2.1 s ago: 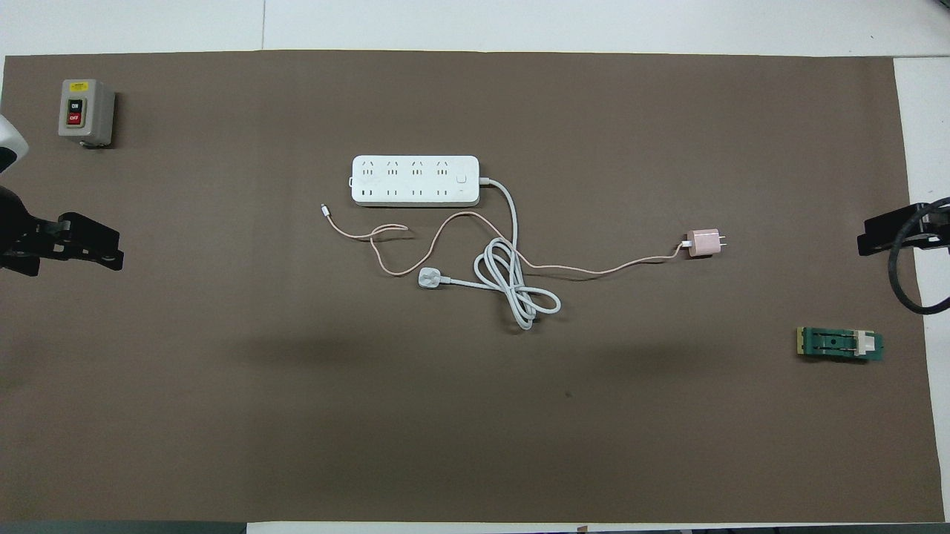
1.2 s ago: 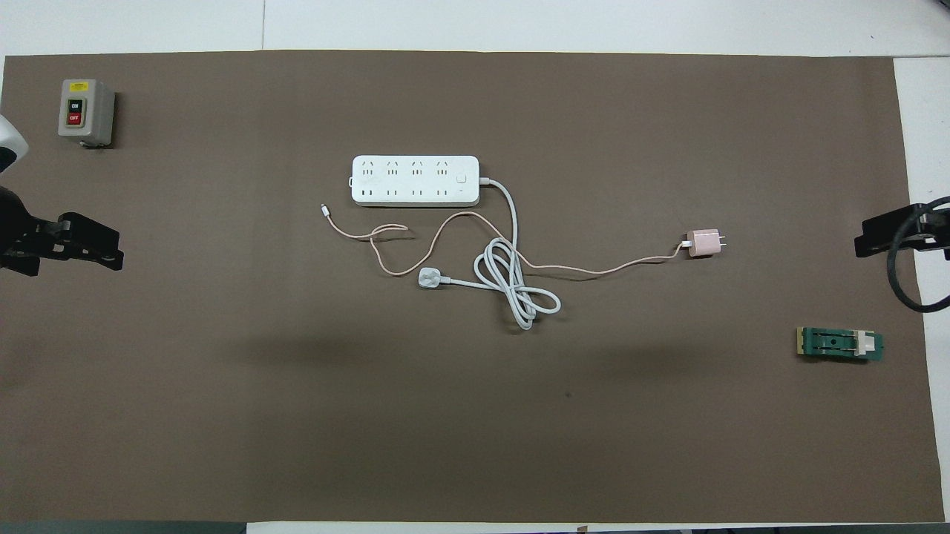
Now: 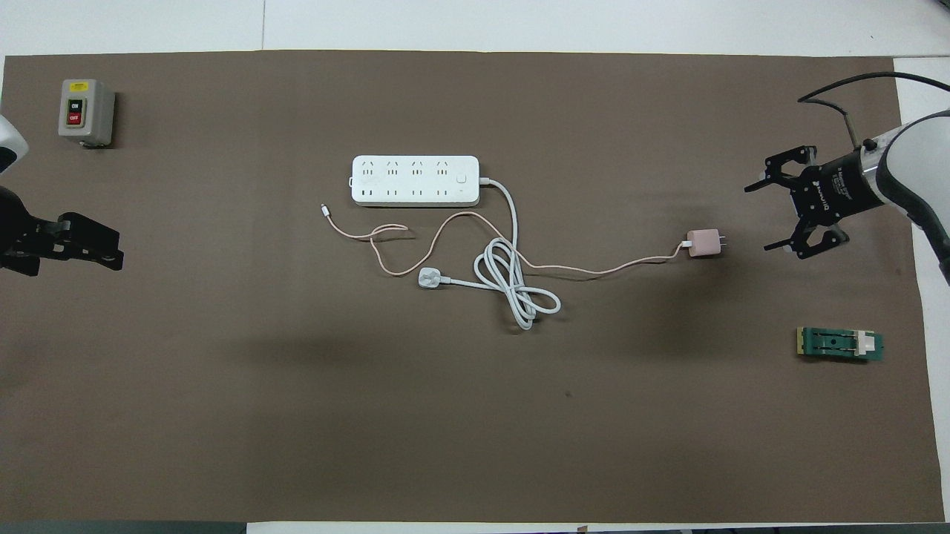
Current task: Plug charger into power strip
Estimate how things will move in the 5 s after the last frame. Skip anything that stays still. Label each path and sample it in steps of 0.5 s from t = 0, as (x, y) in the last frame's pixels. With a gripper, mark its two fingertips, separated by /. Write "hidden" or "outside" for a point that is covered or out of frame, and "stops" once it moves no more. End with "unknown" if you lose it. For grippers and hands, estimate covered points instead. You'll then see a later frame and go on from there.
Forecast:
pink charger with cable: (704, 242) (704, 242) (704, 242) (703, 243) (697, 239) (654, 211) (549, 179) (452, 179) (395, 193) (384, 206) (382, 215)
robot's left gripper: (114, 261)/(34, 267) (112, 261)/(33, 267) (112, 261)/(32, 267) (112, 260)/(32, 267) (111, 259)/(31, 266) (111, 259)/(31, 266) (110, 259)/(31, 266) (111, 259)/(31, 265) (146, 253)/(76, 262) (187, 170)/(166, 198) (257, 158)/(258, 179)
robot's right gripper: (751, 244)/(737, 193) (722, 256)/(713, 208) (719, 270)/(708, 222) (714, 264)/(706, 227) (708, 257)/(702, 232) (674, 212)/(669, 184) (565, 182)/(562, 150) (441, 193)/(439, 160) (401, 211)/(400, 179) (396, 220)/(394, 187) (397, 227)/(395, 195)

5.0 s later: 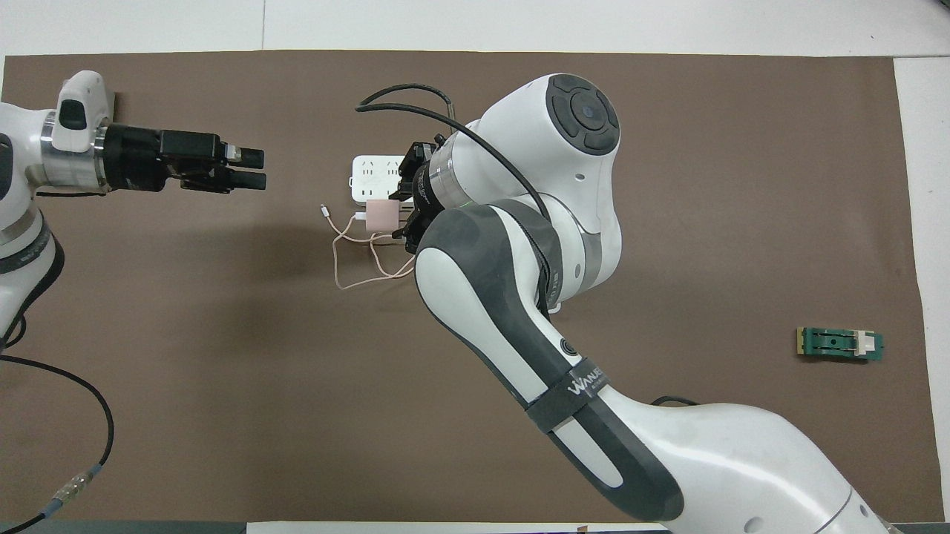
pink charger with cable: (382, 215) (382, 215) (382, 215) (382, 215) (382, 215) (379, 214) (355, 207) (332, 200) (303, 195) (282, 195) (298, 182)
robot's left gripper: (259, 159)/(261, 180) (323, 193)/(330, 205) (347, 209)/(358, 223) (362, 217)/(372, 231) (367, 217)/(374, 229) (378, 219)/(381, 226) (380, 218)/(383, 223) (362, 207)/(366, 212) (301, 199)/(302, 200) (271, 210)/(263, 204) (294, 185)/(287, 168)
robot's right gripper: (397, 227)/(395, 195) (397, 227)/(395, 195) (397, 227)/(395, 195) (397, 227)/(395, 195) (397, 227)/(395, 195) (397, 227)/(395, 195) (399, 227)/(397, 193) (410, 229)/(409, 164) (515, 169)/(523, 100) (656, 157)/(650, 84) (765, 181)/(716, 126)

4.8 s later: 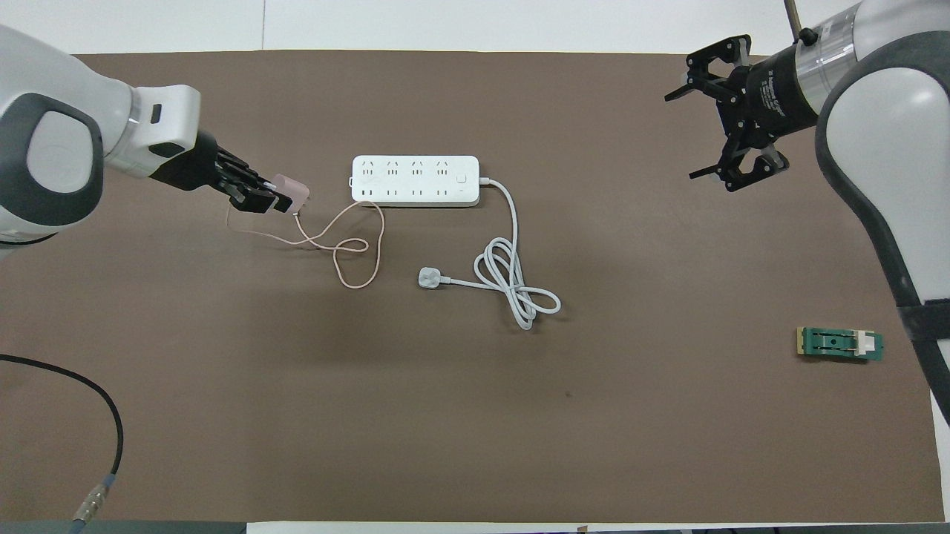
pink charger with cable: (289, 193) (310, 165) hidden hidden hidden hidden hidden hidden hidden hidden hidden
robot's left gripper: (292, 198)/(283, 185) (303, 176)/(298, 158) (330, 171)/(328, 153) (350, 185)/(349, 166) (346, 190)/(346, 172) (352, 192)/(352, 174) stops
robot's right gripper: (721, 176)/(686, 111) (858, 174)/(787, 146) outside/(867, 237) outside/(866, 250) outside/(865, 250) stops

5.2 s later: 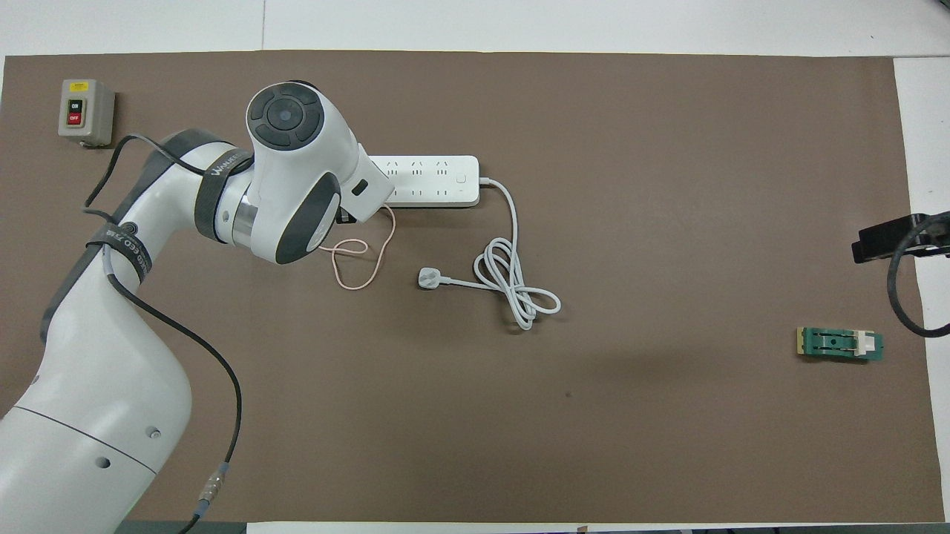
robot's left gripper: (355, 197)/(354, 179) (357, 196)/(356, 179) (357, 196)/(356, 179) (357, 196)/(356, 179) (364, 203)/(362, 183) (366, 204)/(360, 164) (361, 192)/(339, 140) (267, 216)/(218, 174) (170, 230)/(100, 220) (144, 230)/(69, 229) (125, 239)/(41, 242)

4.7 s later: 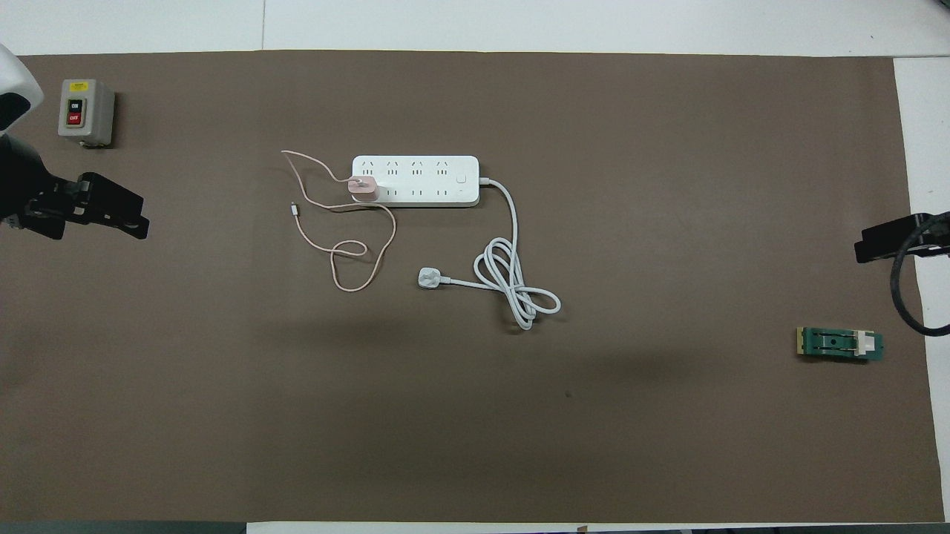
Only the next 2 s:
robot's left gripper: (139, 229)/(58, 231) (126, 253)/(43, 257) (126, 249)/(44, 254) stops

